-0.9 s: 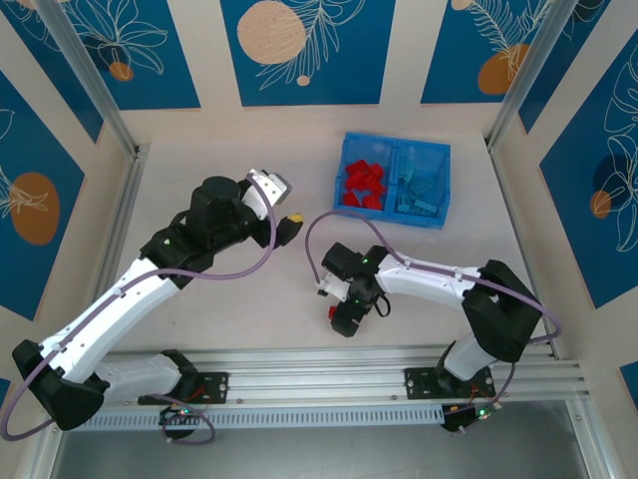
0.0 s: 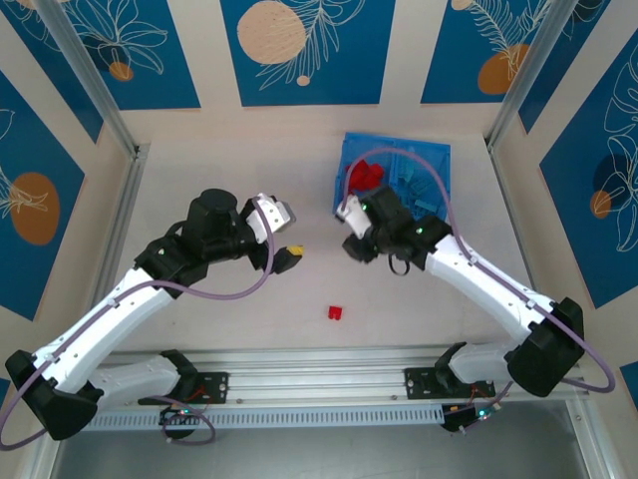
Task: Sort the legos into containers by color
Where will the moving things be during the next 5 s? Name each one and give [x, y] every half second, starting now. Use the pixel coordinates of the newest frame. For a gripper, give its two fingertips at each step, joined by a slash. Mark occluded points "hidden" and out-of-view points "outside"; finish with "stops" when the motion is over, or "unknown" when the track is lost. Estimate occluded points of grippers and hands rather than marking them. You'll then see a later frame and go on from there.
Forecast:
small red lego brick: [335, 312] [335, 312] [335, 312] [335, 312] [333, 312] [332, 311] hidden hidden [363, 190] stops
robot's left gripper: [282, 214]/[302, 248] [291, 223]/[312, 257] [295, 243]/[321, 265] [322, 289]/[350, 302] [324, 309]/[342, 318] [326, 295]/[336, 299] [355, 163]/[366, 165] [359, 162]/[378, 165] [321, 133]/[357, 149] [211, 219]/[250, 231] [188, 250]/[226, 257]
robot's right gripper: [350, 244]/[358, 235] [356, 180]/[366, 174] [349, 167]/[366, 157] [378, 223]/[408, 219] [389, 238]/[421, 237] [389, 239]/[421, 238] [384, 237]/[413, 239] [390, 238]/[420, 241] [398, 244]/[433, 250] [419, 237]/[452, 246] [402, 227]/[432, 228]

